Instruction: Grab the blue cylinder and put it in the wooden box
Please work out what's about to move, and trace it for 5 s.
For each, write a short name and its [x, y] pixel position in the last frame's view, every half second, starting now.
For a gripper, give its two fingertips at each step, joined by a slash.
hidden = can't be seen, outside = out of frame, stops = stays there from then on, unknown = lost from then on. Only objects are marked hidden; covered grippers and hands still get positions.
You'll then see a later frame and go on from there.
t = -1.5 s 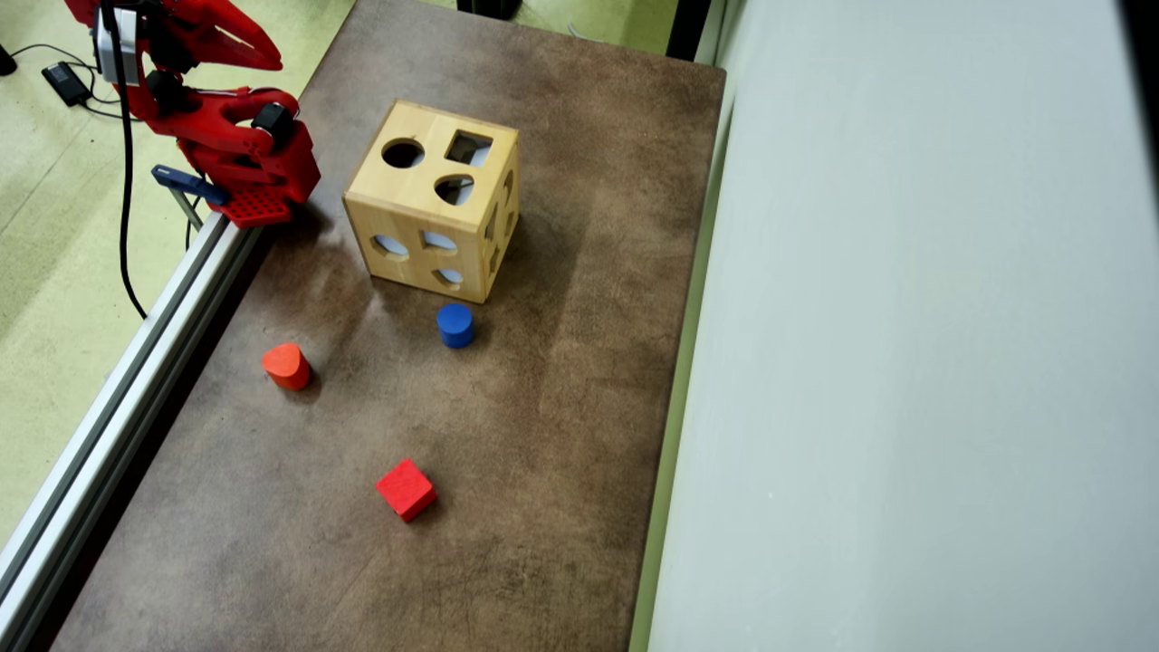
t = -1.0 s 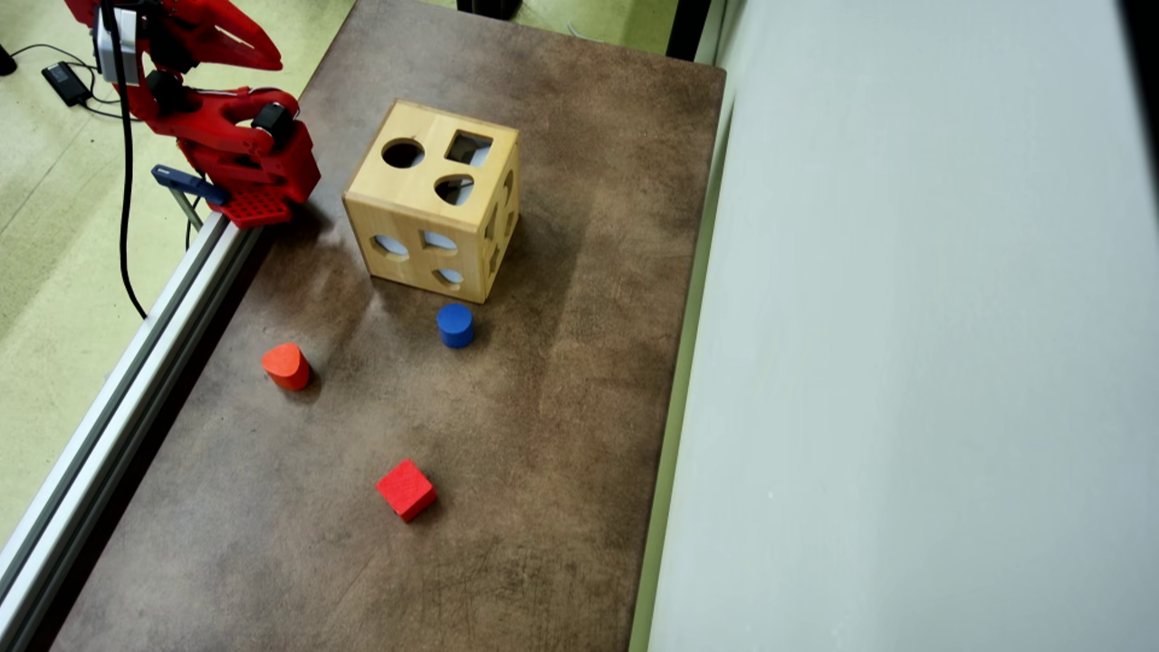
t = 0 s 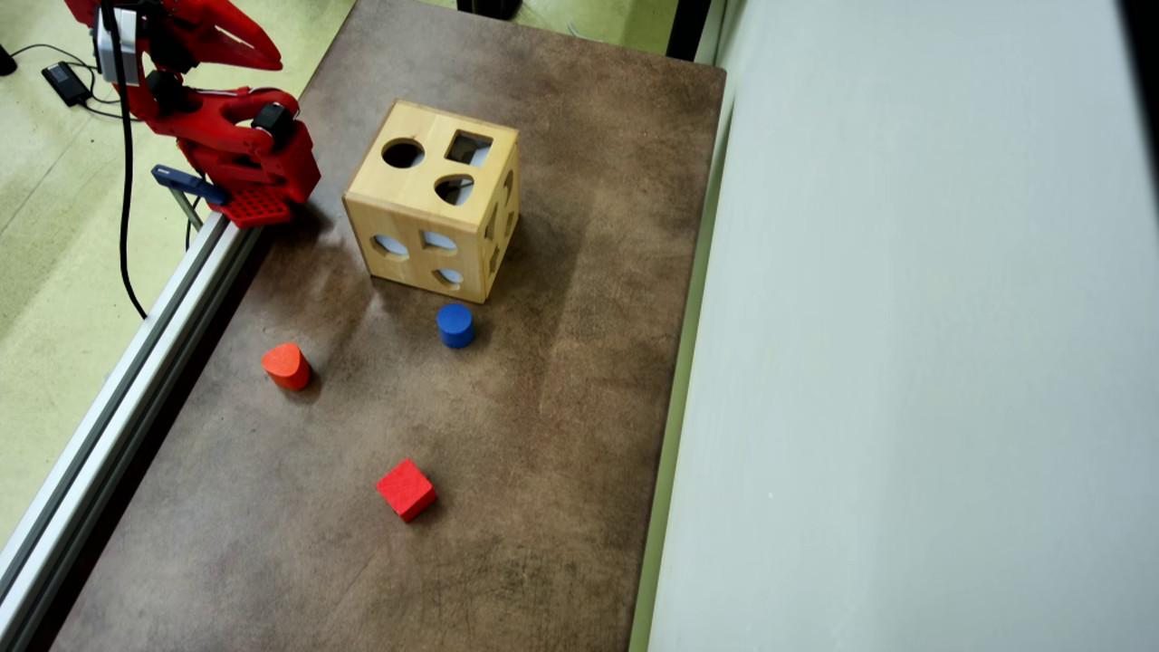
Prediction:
gripper: [290, 72]/[290, 71] [290, 72]/[290, 71] [309, 91]/[310, 90] [393, 233]/[394, 233] [438, 320]/[439, 321] [455, 304]/[456, 305] [440, 290]/[441, 291] [426, 304]/[453, 320] [420, 307]/[461, 335] [420, 308]/[461, 336] [434, 326]/[475, 353]

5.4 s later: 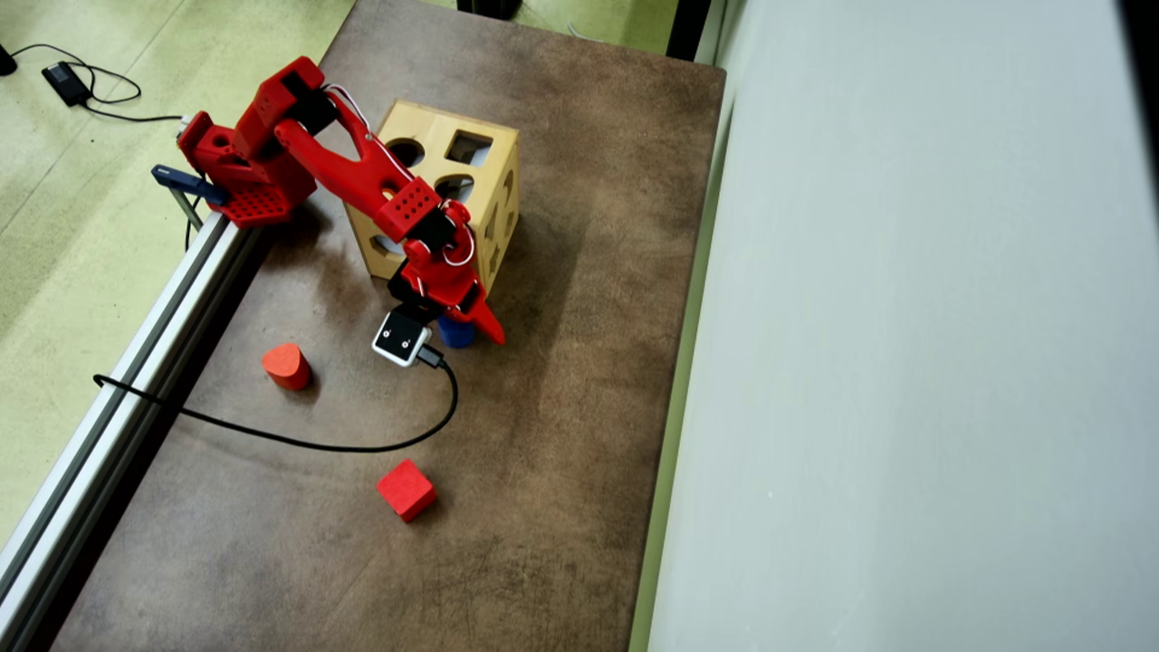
blue cylinder: [456, 326] [457, 326] [458, 326] [456, 318] [454, 304] [451, 290] [430, 199] [417, 134] [407, 139] stops
gripper: [440, 319]/[482, 344] [440, 319]/[482, 344] [436, 320]/[477, 347] [436, 320]/[472, 347] [439, 322]/[457, 335] [444, 293]/[463, 305] [415, 204]/[437, 210] [408, 129]/[434, 129] [385, 141]/[411, 142] stops

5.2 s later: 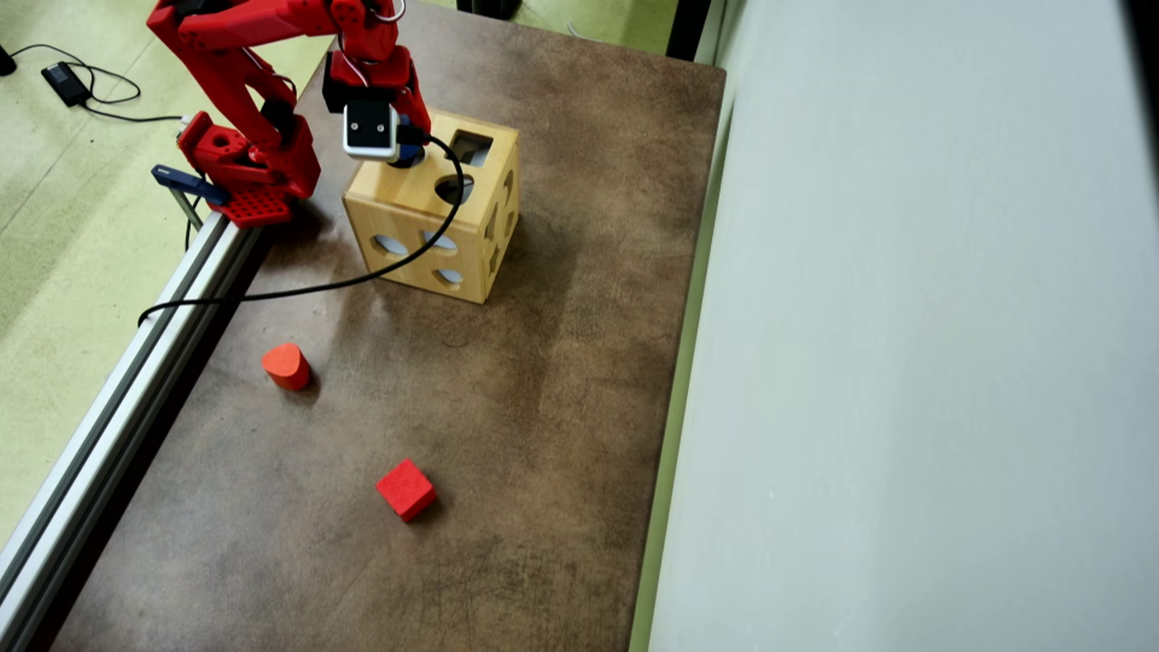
gripper: [383, 143]/[409, 144] [381, 148]/[407, 150] [383, 142]/[409, 144] [383, 142]/[422, 144] [386, 133]/[427, 132] [387, 122]/[428, 118] [387, 119]/[391, 119] [378, 141]/[379, 141] [380, 114]/[382, 113] [321, 68]/[322, 66] [283, 80]/[283, 78]

